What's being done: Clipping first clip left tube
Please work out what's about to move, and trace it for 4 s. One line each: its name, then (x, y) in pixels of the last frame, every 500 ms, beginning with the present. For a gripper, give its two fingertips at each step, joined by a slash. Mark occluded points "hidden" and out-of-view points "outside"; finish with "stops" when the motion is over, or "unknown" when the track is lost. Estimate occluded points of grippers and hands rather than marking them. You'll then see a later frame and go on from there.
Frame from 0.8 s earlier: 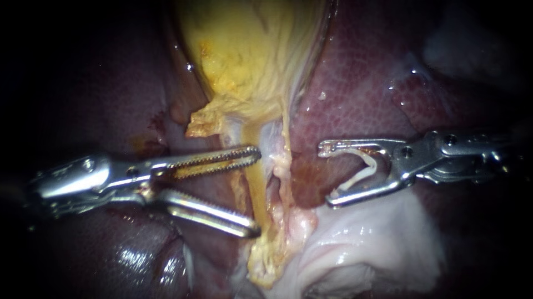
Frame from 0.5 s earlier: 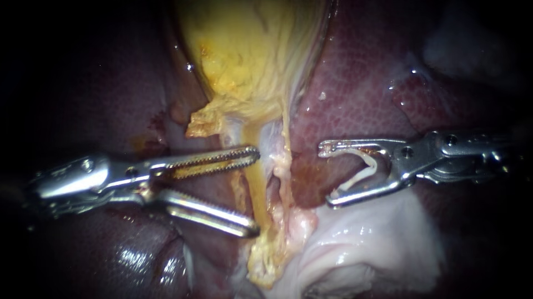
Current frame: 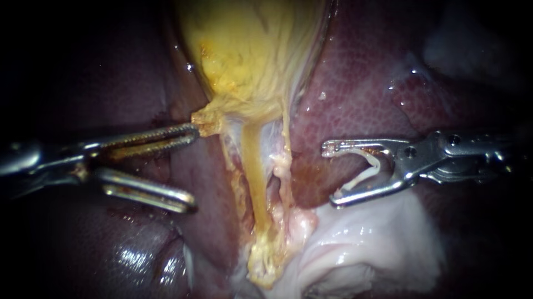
white surgical clip: (359, 169) (358, 169) (356, 169) (354, 171) (323, 189) (282, 203) (267, 218) (257, 224) (247, 230)
yellow gallbladder with duct: (252, 76) (252, 76) (257, 79) (243, 74) stops
left gripper: (198, 130)/(195, 205) (206, 98)/(208, 163) (234, 125)/(236, 132) (189, 108)/(192, 114) (176, 104)/(178, 110) (176, 105)/(178, 111) (177, 106)/(180, 112) (184, 103)/(186, 108) (191, 99)/(192, 105)
right gripper: (323, 149)/(331, 202) (321, 149)/(331, 202) (321, 148)/(329, 202) (318, 150)/(326, 204) (288, 169)/(295, 222) (252, 186)/(257, 232) (245, 199)/(241, 247) (231, 215)/(230, 247) (218, 232)/(218, 248)

